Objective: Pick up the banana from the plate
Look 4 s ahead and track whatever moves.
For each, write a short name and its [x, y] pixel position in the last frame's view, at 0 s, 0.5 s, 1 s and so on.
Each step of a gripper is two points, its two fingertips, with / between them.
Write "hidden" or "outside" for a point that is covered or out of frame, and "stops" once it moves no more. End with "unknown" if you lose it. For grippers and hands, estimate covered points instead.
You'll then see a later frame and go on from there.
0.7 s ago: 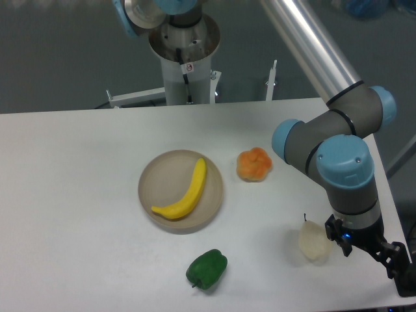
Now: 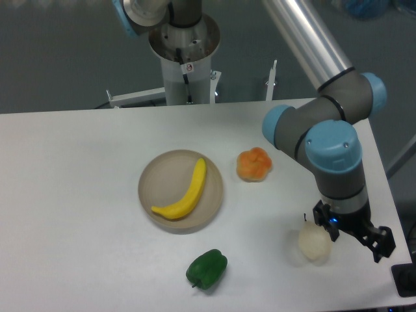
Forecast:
yellow banana: [188, 196] [188, 196] [188, 196] [188, 196] [188, 196] [187, 195] [184, 194] [192, 193] [245, 198]
gripper: [382, 262]/[340, 242] [326, 221]/[288, 205] [250, 199]/[216, 183] [221, 200]/[190, 186] [210, 199]/[180, 186] [207, 199]/[179, 185] [198, 197]/[186, 191] [201, 195]/[189, 190] [267, 201]/[253, 196]

